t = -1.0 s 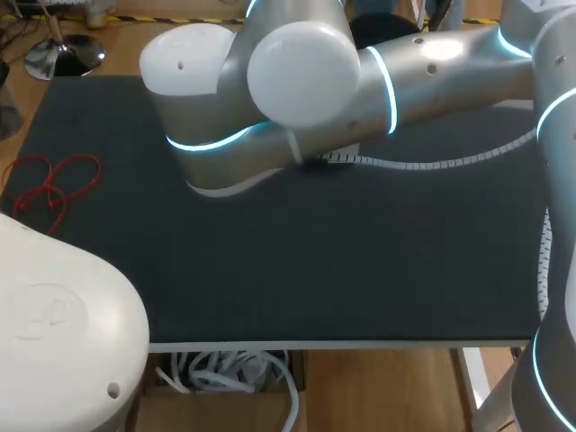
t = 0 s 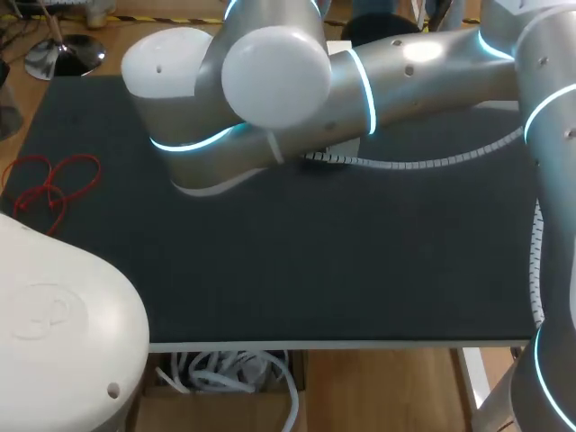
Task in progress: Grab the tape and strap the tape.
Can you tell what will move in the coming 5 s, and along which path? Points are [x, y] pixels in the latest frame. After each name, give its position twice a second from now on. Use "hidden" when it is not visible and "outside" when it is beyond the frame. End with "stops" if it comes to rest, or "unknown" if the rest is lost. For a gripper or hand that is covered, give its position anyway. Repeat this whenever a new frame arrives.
red cord: hidden hidden hidden hidden hidden [311, 2] [311, 3] [311, 5] hidden hidden [74, 79]
white handheld controller: hidden hidden hidden hidden hidden hidden hidden hidden hidden [543, 328] [484, 368]
robot's left gripper: outside outside outside outside outside outside outside outside outside outside [100, 32]

